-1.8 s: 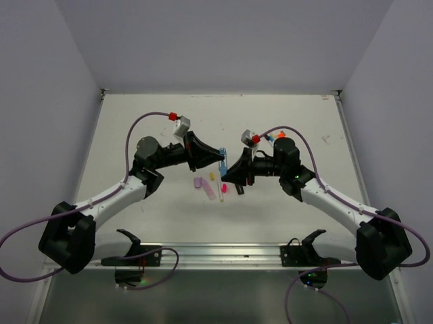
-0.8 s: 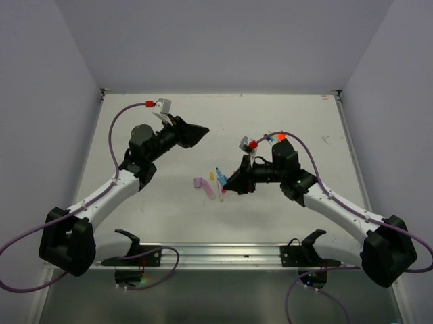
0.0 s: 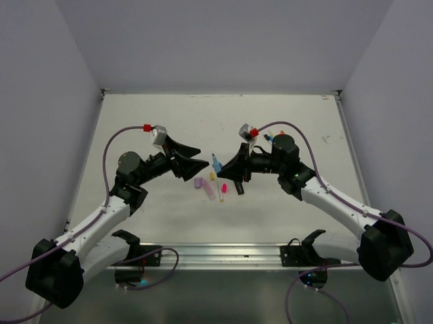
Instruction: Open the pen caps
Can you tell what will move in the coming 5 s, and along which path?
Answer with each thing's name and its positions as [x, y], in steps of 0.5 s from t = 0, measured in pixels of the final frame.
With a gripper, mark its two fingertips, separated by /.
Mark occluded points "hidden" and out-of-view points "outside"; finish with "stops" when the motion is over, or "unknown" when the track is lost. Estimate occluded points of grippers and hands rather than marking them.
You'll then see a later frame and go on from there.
blue highlighter: [219, 168] [217, 166] [217, 165] [215, 167] [213, 169] [213, 171] [215, 173] [241, 180] [252, 182] [250, 183] [248, 184]
robot's left gripper: [201, 151]/[208, 162] [213, 158]/[217, 167] [214, 158]/[215, 160] [211, 156]/[212, 158] [211, 165]/[212, 167] [213, 164]/[214, 166] [214, 162]/[215, 165] [193, 145]/[207, 151] [178, 147]/[194, 150] [172, 148]/[189, 150] [156, 148]/[179, 148]
robot's right gripper: [218, 173]/[219, 171] [216, 172]/[217, 170] [215, 171]/[216, 169] [216, 178]/[219, 170] [217, 178]/[222, 162] [214, 176]/[215, 165] [215, 173]/[215, 171] [243, 177]/[245, 176] [251, 182]/[253, 182] [246, 179]/[256, 177] [262, 150]/[276, 148]

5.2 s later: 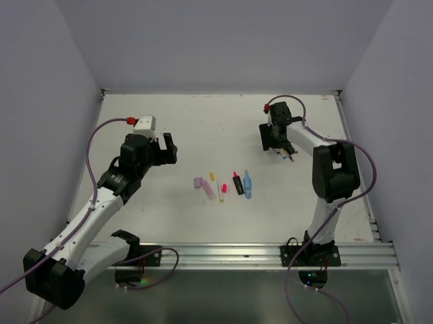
white pen with black tip: [273, 146] [273, 146] [273, 146] [273, 146] [271, 145] [255, 148] [221, 157] [215, 159] [212, 161] stops
black pen cap: hidden hidden hidden hidden hidden [251, 138] [214, 145] [210, 147] [207, 148] stops
robot's left gripper: [151, 148]/[176, 148] [148, 148]/[173, 147] [148, 148]/[172, 147] [148, 148]/[172, 147] [148, 148]/[173, 148] [164, 152]/[185, 152] [190, 150]/[208, 148] [202, 149]/[212, 147] [209, 146]/[210, 146] stops
robot's right gripper: [266, 149]/[279, 147] [267, 151]/[276, 149] [267, 150]/[276, 148] [270, 149]/[279, 148] [269, 150]/[274, 149] [258, 154]/[259, 154] [221, 160]/[222, 160] [213, 163]/[214, 162] [211, 165]/[214, 162] [208, 165]/[214, 159] [207, 161]/[207, 161]

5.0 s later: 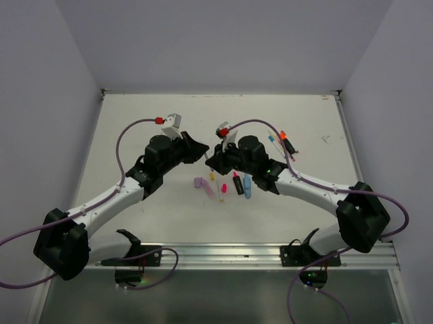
white pen with black tip: [208, 161] [207, 162] [210, 166] [219, 180] [230, 170] [231, 162] [229, 167] stops
black pen cap: [204, 148] [202, 150] [203, 150] hidden hidden hidden [220, 168] stops
robot's left gripper: [206, 147]/[207, 146] [205, 148]/[206, 148] [206, 145]/[207, 146] [180, 111]/[181, 111] [203, 121]/[204, 121] [218, 158]/[219, 158] [218, 168]/[221, 168] [212, 163]/[223, 162] [184, 138]/[206, 136] [170, 149]/[192, 147] [171, 152]/[193, 151]
robot's right gripper: [206, 161]/[207, 161] [205, 165]/[205, 164] [207, 165]/[207, 164] [221, 190]/[221, 189] [234, 171]/[234, 170] [229, 164]/[230, 164] [227, 168]/[231, 167] [229, 161]/[241, 159] [270, 141]/[288, 144] [273, 149]/[284, 150] [274, 151]/[280, 151]

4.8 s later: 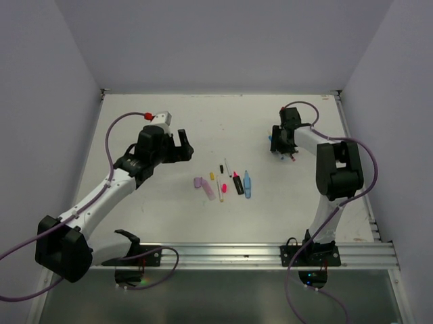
white pen with blue tip: [277, 149] [263, 151] [235, 159] [217, 159] [214, 159] [212, 157] [212, 157] [213, 156] [215, 155] [232, 164] [244, 165]
blue pen cap: [271, 139] hidden [240, 146] hidden hidden hidden hidden hidden hidden hidden hidden
robot's left gripper: [170, 151]/[192, 150] [175, 152]/[197, 151] [190, 148]/[208, 147] [205, 145]/[218, 143] [207, 144]/[214, 142] [211, 141]/[212, 140] [211, 141]/[212, 141] [208, 138]/[209, 137] [192, 114]/[193, 114] [179, 92]/[180, 91] [227, 144]/[228, 144]
robot's right gripper: [273, 151]/[282, 152] [264, 152]/[264, 152] [235, 154]/[235, 154] [217, 159]/[217, 158] [214, 160]/[214, 160] [210, 162]/[216, 159] [208, 160]/[210, 159] [209, 161]/[211, 159] [214, 170]/[216, 168] [228, 179]/[230, 178] [244, 166]/[246, 165]

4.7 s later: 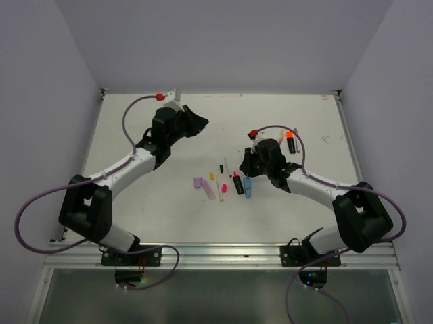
thin yellow pen: [278, 142] [278, 142] [278, 142] [278, 142] [278, 142] [278, 142] [277, 142] [276, 142] [274, 141] [259, 139] [234, 145]
pale yellow pen cap: [282, 132] [282, 132] [282, 132] [282, 132] hidden hidden hidden hidden hidden [247, 128] [231, 135]
robot's left gripper: [206, 121]/[207, 121] [235, 149]/[236, 149] [233, 162]/[235, 162] [228, 161]/[236, 160] [218, 151]/[236, 149] [195, 154]/[217, 153] [189, 161]/[211, 160] [189, 162]/[211, 161] [189, 163]/[211, 162] [191, 161]/[213, 161] [201, 146]/[219, 144]
robot's right gripper: [240, 167]/[243, 167] [241, 163]/[244, 163] [240, 164]/[245, 164] [245, 154]/[255, 153] [268, 138]/[279, 141] [272, 145]/[278, 147] [271, 144]/[278, 146] [271, 138]/[277, 140] [271, 142]/[276, 143] [264, 142]/[265, 142] [228, 145]/[228, 145]

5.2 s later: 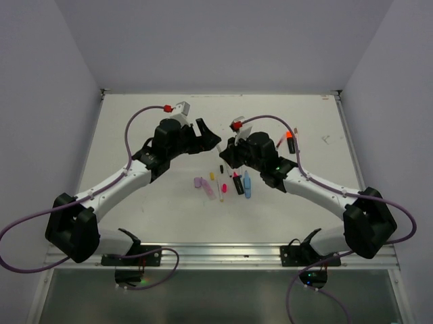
thin yellow pen: [221, 152] [216, 155] [214, 155] [213, 157] [214, 157] [218, 162] [224, 175] [239, 161] [222, 156] [218, 160] [216, 163]
pale yellow pen cap: [216, 141] [209, 142] [208, 142] [208, 143] [208, 144] [208, 144] hidden hidden hidden hidden [206, 164]
robot's left gripper: [203, 141]/[220, 138] [203, 137]/[213, 134] [209, 133]/[210, 133] [210, 139]/[210, 139] [208, 138]/[209, 138] [204, 126]/[204, 126] [171, 84]/[171, 83] [208, 145]/[208, 144] [209, 165]/[209, 165] [205, 163]/[207, 162] [203, 160]/[207, 159]
robot's right gripper: [221, 153]/[222, 153] [216, 157]/[217, 157] [214, 159]/[217, 157] [206, 158]/[214, 152] [208, 159]/[209, 158] [211, 160]/[212, 159] [223, 183]/[224, 182] [236, 159]/[238, 159] [221, 160]/[223, 160] [212, 161]/[213, 160] [210, 159]/[216, 158]

